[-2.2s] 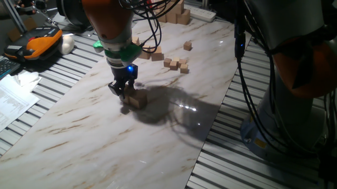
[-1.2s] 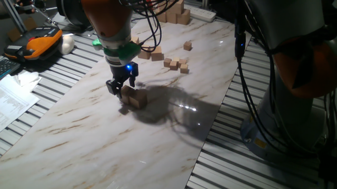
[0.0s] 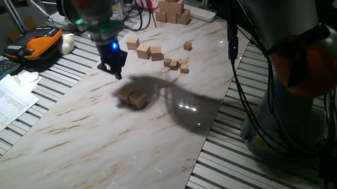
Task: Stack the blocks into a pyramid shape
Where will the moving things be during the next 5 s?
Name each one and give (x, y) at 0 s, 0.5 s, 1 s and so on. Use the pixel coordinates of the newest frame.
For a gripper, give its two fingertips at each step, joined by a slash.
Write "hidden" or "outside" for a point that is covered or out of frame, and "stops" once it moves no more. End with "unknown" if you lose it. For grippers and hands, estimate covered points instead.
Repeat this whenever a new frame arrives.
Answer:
gripper: (119, 81)/(119, 80) (120, 71)/(120, 71) (122, 66)/(122, 66) (125, 63)/(125, 63) (125, 63)/(125, 63) (125, 63)/(125, 63) (123, 61)/(124, 61) (116, 54)/(122, 52) (113, 48)/(119, 46) (111, 49)/(118, 47) (109, 50)/(119, 48)

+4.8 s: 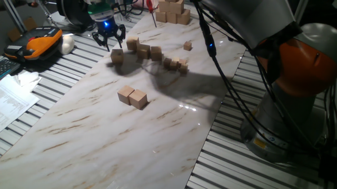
wooden cube: (117, 57) (117, 57) (117, 57) (118, 56) (119, 55) (118, 58) (117, 65) (116, 71) (115, 72) (115, 72) (112, 82)
gripper: (109, 49)/(119, 46) (109, 51)/(120, 48) (109, 52)/(123, 50) (113, 54)/(125, 52) (113, 53)/(123, 51) (111, 54)/(121, 52) (110, 63)/(120, 59) (109, 70)/(119, 66) (109, 71)/(118, 66) (109, 73)/(117, 67) (106, 80)/(114, 74)

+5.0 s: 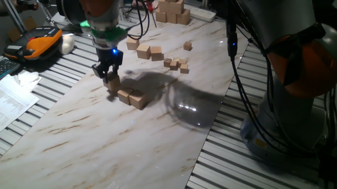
wooden cube: (112, 82) (112, 87) (114, 88) (116, 90) stops
gripper: (106, 80)/(114, 74) (106, 87)/(115, 80) (109, 88)/(117, 81) (110, 89)/(118, 82) (113, 91)/(120, 84) (113, 91)/(120, 84) (112, 91)/(120, 85) (112, 92)/(121, 86) (112, 92)/(121, 85) (110, 92)/(122, 83) (109, 81)/(119, 74)

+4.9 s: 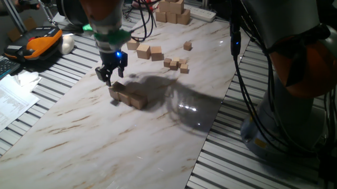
gripper: (109, 84)/(120, 76) (109, 72)/(117, 66) (111, 69)/(116, 65) (114, 67)/(114, 67) (114, 66)/(114, 66) (114, 55)/(116, 54) (118, 49)/(123, 46) (126, 47)/(132, 42) (131, 45)/(137, 40) (134, 48)/(141, 41) (136, 51)/(142, 43)

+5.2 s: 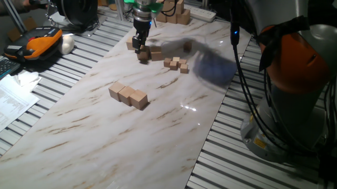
wooden cube: (143, 53) (143, 53) (137, 51) (134, 54) (132, 60) (131, 63) (130, 64) (130, 64) (130, 71) (130, 78) (130, 84)
gripper: (137, 52)/(142, 46) (137, 52)/(140, 47) (132, 51)/(136, 45) (127, 53)/(133, 47) (124, 59)/(131, 54) (122, 63)/(130, 58) (123, 63)/(129, 58) (123, 63)/(129, 58) (122, 71)/(129, 65) (121, 80)/(129, 74) (121, 83)/(129, 77)

